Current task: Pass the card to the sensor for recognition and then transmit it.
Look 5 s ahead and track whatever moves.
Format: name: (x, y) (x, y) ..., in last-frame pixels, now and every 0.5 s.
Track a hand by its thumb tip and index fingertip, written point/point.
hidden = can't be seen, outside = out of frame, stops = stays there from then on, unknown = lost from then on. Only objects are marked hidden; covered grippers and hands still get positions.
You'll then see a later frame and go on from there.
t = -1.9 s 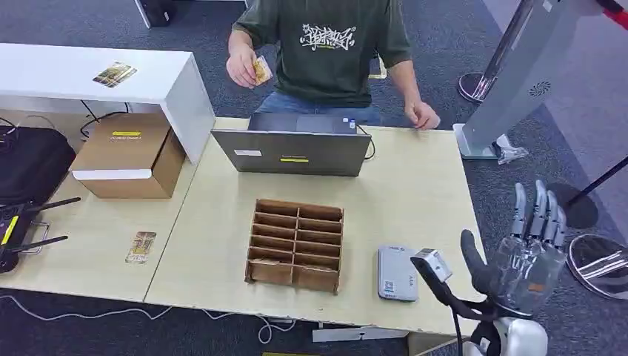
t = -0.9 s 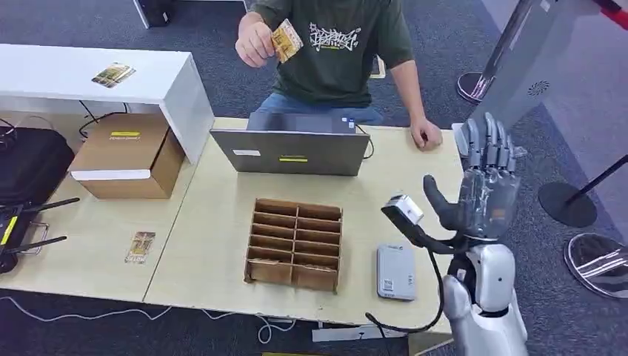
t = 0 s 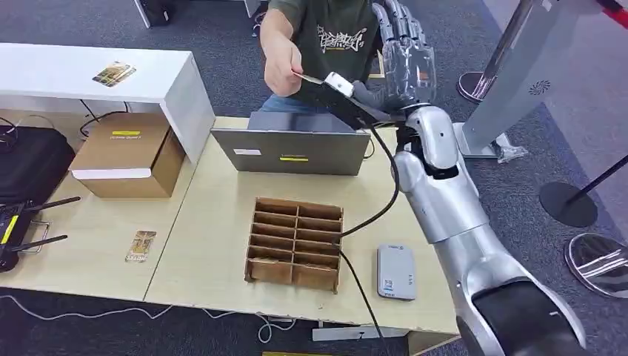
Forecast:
gold card: (309, 78) (315, 84) (328, 84) (346, 81) (344, 91) (354, 95) (360, 98) (363, 99) (364, 94) (365, 90) (375, 79)
robot hand: (355, 86)/(376, 5) (357, 90)/(375, 12) (358, 93)/(374, 17) (358, 95)/(374, 20) (357, 96)/(375, 19) (361, 103)/(379, 26) (364, 108)/(382, 32) (368, 109)/(383, 38) (370, 101)/(381, 56) (373, 93)/(379, 74) (383, 81)/(390, 74)
human hand on the left: (299, 73)/(294, 82) (306, 76)/(301, 86) (319, 75)/(313, 85) (335, 71)/(330, 80) (330, 81)/(323, 90) (336, 84)/(331, 93) (342, 88)/(337, 95) (345, 85)/(340, 90) (340, 51)/(340, 54) (335, 17)/(340, 17) (323, 3)/(330, 2)

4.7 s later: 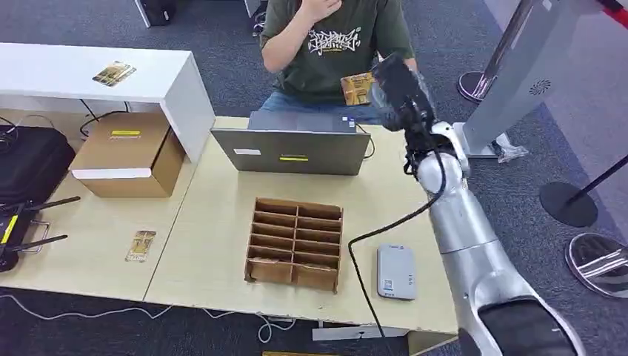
gold card: (365, 88) (381, 73) (398, 85) (417, 137) (436, 189) (448, 225) (449, 238) (450, 250) (433, 248) (423, 251) (420, 257)
robot hand: (374, 90)/(378, 82) (390, 74)/(397, 69) (407, 86)/(416, 83) (425, 139)/(434, 138) (443, 192)/(452, 193) (454, 228)/(463, 231) (455, 240)/(464, 243) (455, 252)/(464, 256) (437, 250)/(446, 253) (427, 254)/(436, 256) (425, 259)/(433, 261)
human hand on the left: (333, 3)/(341, 3) (316, 3)/(323, 1) (307, 3)/(314, 1) (310, 3)/(317, 3) (313, 3)/(320, 5) (315, 3)/(322, 6) (317, 4)/(324, 7) (318, 5)/(325, 8) (267, 97)/(259, 110) (241, 114)/(233, 123) (241, 114)/(233, 123)

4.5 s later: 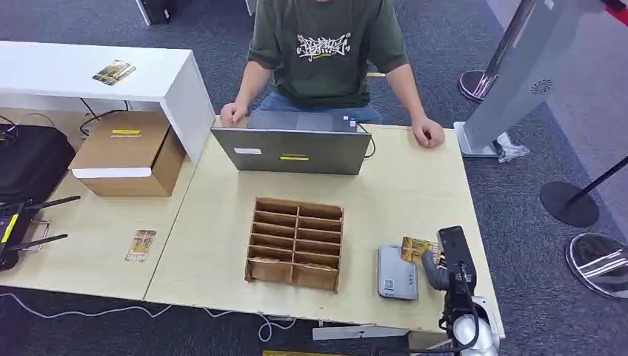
gold card: (423, 251) (420, 257) (417, 263) (420, 266) (427, 266) (435, 265) (444, 240) (467, 233) (487, 230) (508, 227) (517, 219)
robot hand: (427, 254)/(436, 256) (425, 259)/(433, 261) (423, 264)/(431, 266) (426, 267)/(433, 267) (432, 267)/(439, 267) (440, 265)/(446, 266) (450, 243)/(458, 246) (474, 238)/(483, 241) (494, 237)/(503, 238) (513, 235)/(523, 236) (521, 229)/(532, 228)
human hand on the left: (241, 114)/(233, 123) (241, 114)/(233, 123) (241, 115)/(233, 124) (241, 115)/(233, 124) (241, 115)/(233, 124) (241, 115)/(233, 124) (239, 116)/(232, 124) (255, 95)/(251, 106) (269, 85)/(267, 96) (284, 75)/(283, 87) (299, 67)/(299, 79)

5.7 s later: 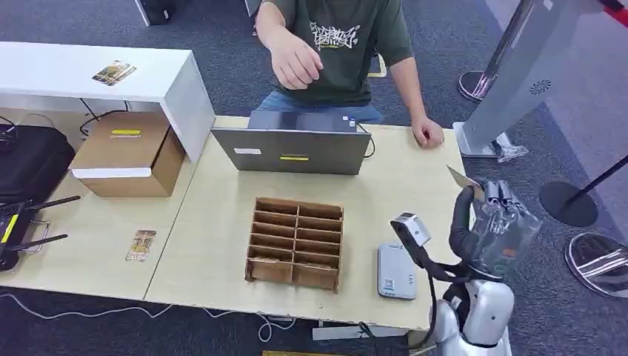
gold card: (467, 183) (399, 129) (352, 95) (338, 90) (324, 85) (280, 30) (161, 63) stops
robot hand: (468, 190)/(478, 183) (404, 136)/(411, 127) (359, 103)/(365, 91) (345, 99)/(349, 84) (331, 95)/(333, 77) (325, 111)/(333, 44) (325, 113)/(333, 45) (326, 110)/(331, 44) (335, 107)/(345, 39) (352, 122)/(370, 56) (370, 140)/(395, 79)
human hand on the left: (321, 65)/(317, 78) (341, 76)/(332, 94) (347, 81)/(337, 101) (331, 78)/(325, 93) (315, 75)/(313, 85) (266, 29)/(265, 41) (165, 51)/(157, 51) (264, 89)/(258, 99) (257, 111)/(248, 119) stops

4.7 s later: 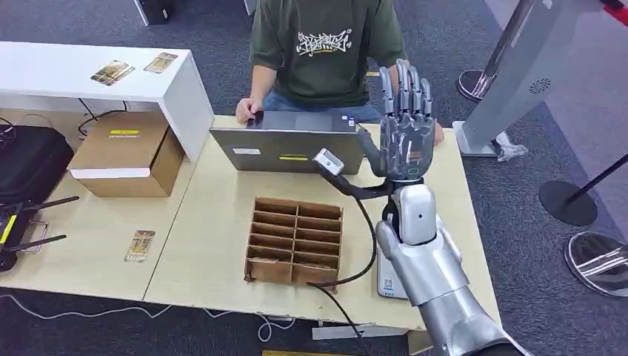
robot hand: (361, 132)/(384, 69) (376, 145)/(402, 85) (391, 159)/(421, 102) (395, 176)/(427, 122) (402, 194)/(434, 143) (422, 215)/(458, 166) (434, 244)/(474, 197) (440, 261)/(486, 216) (423, 272)/(467, 226) (390, 280)/(428, 231) (367, 283)/(401, 232)

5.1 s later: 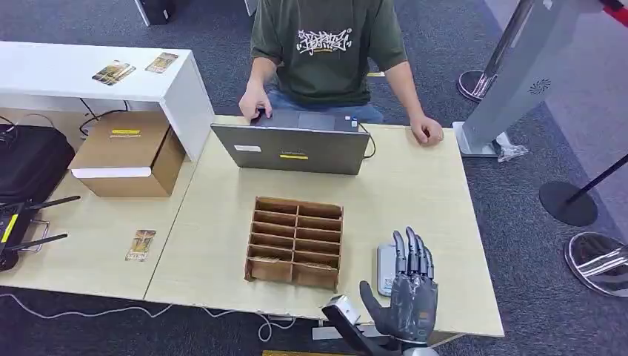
robot hand: (364, 283)/(396, 232) (354, 286)/(378, 234) (346, 289)/(363, 236) (338, 292)/(350, 238) (326, 297)/(331, 243) (308, 313)/(299, 262) (303, 311)/(292, 260) (302, 303)/(289, 253) (296, 294)/(283, 242) (283, 284)/(270, 231) (283, 280)/(270, 226)
human hand on the left: (269, 112)/(256, 118) (263, 111)/(252, 119) (261, 111)/(251, 120) (260, 111)/(251, 119) (260, 111)/(250, 119) (261, 114)/(250, 119) (261, 112)/(252, 118) (263, 112)/(255, 119) (259, 118)/(248, 122) stops

